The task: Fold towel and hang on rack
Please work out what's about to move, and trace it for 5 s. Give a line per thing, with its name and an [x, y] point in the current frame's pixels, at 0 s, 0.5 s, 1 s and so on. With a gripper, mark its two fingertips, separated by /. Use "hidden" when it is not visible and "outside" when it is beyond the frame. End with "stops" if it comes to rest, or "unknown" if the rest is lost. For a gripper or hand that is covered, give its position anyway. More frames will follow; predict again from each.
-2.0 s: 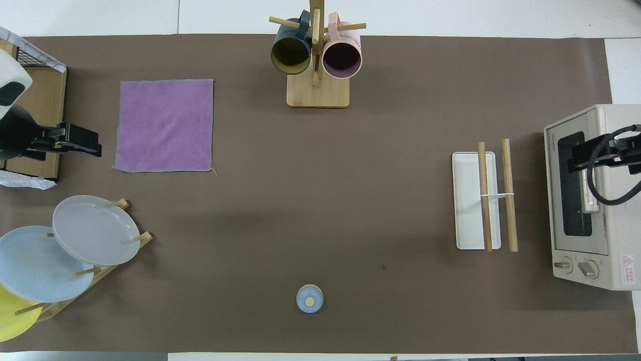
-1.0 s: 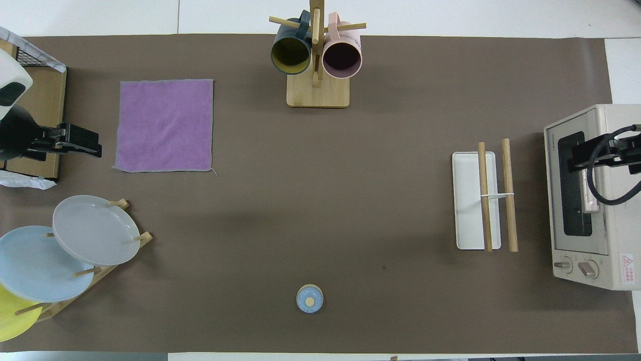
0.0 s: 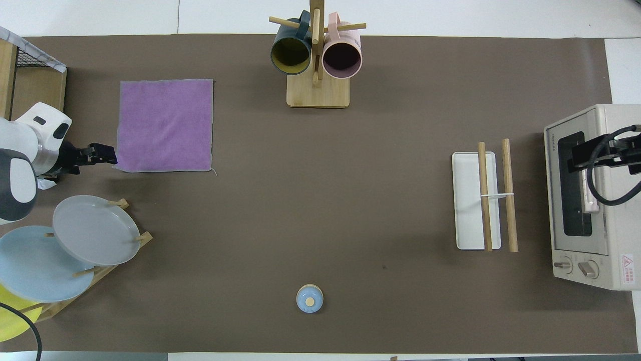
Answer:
purple and gray towel: [165, 125] [165, 125] [165, 125] [166, 125] [176, 125] [187, 125] [199, 134] stops
robot's left gripper: [111, 159]/[76, 169] [130, 154]/[100, 166] [128, 157]/[114, 163] [125, 160]/[124, 160] [129, 145]/[129, 146] [175, 144]/[174, 144] [211, 165]/[205, 164] [191, 154]/[157, 157] [181, 148]/[151, 155] [191, 152]/[164, 158] [195, 150]/[170, 156]
robot's right gripper: [630, 167]/[573, 166] [630, 167]/[573, 166] [630, 167]/[573, 166] [630, 167]/[573, 166] [630, 167]/[573, 166] [630, 167]/[573, 166] [629, 174]/[572, 173] [630, 175]/[572, 173] [622, 178]/[565, 178] [594, 162]/[543, 161] [524, 168]/[482, 153]

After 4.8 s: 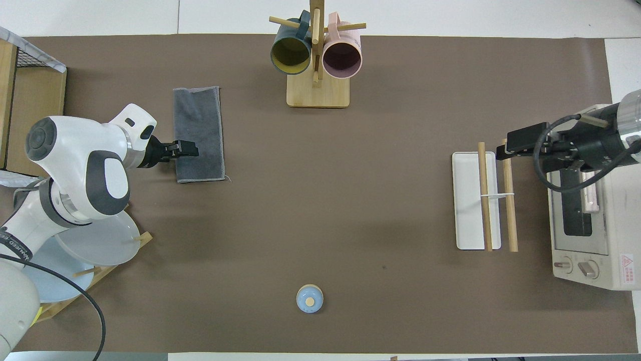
purple and gray towel: [199, 134] [199, 134] [199, 134] [198, 133] [192, 133] [194, 134] [208, 135] [240, 144] stops
robot's left gripper: [195, 150]/[168, 156] [197, 148]/[173, 153] [193, 149]/[183, 151] [189, 149]/[188, 149] [185, 137]/[183, 138] [183, 125]/[182, 127] [206, 116]/[206, 118] [234, 124]/[235, 126] stops
robot's right gripper: [548, 164]/[505, 155] [472, 177]/[435, 151] [426, 170]/[406, 125] [363, 176]/[350, 125] [342, 179]/[333, 127] [308, 181]/[303, 128] [296, 173]/[294, 122] [283, 152]/[285, 101] [275, 145]/[277, 96] [268, 136]/[268, 108] [267, 114]/[267, 113]

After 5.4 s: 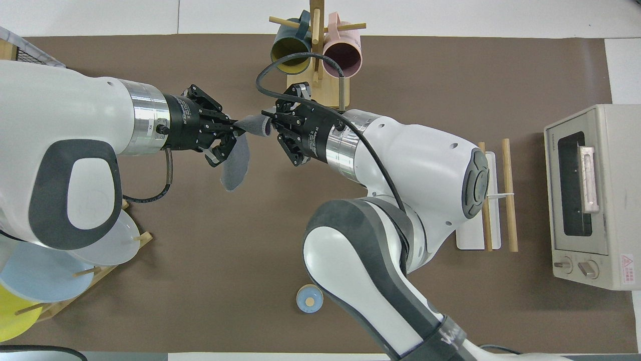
purple and gray towel: [242, 146] [291, 135] [357, 164] [423, 193] [453, 193] [485, 198] [498, 196] [505, 196] [495, 198] [487, 200] [488, 200]
robot's left gripper: [236, 117]/[245, 137] [222, 110]/[232, 158] [161, 122]/[145, 165] [116, 131]/[77, 153] [92, 139]/[41, 147] [97, 148]/[45, 154] [85, 147]/[32, 154] [85, 146]/[32, 152] [90, 147]/[38, 152] stops
robot's right gripper: [266, 114]/[266, 113] [265, 130]/[264, 129] [325, 149]/[325, 148] [428, 171]/[427, 171] [471, 189]/[470, 189] [533, 191]/[532, 191] [548, 192]/[547, 192] [559, 193]/[557, 193] [563, 196]/[554, 197] [590, 189]/[545, 192] [591, 178]/[542, 184]

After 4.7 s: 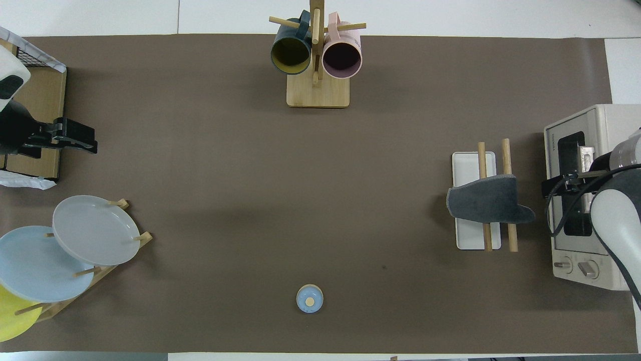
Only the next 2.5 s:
robot's right gripper: [591, 187]/[545, 191] [601, 171]/[549, 178] [607, 155]/[554, 161] [602, 152]/[548, 159] [609, 155]/[554, 162] [607, 157]/[551, 163]

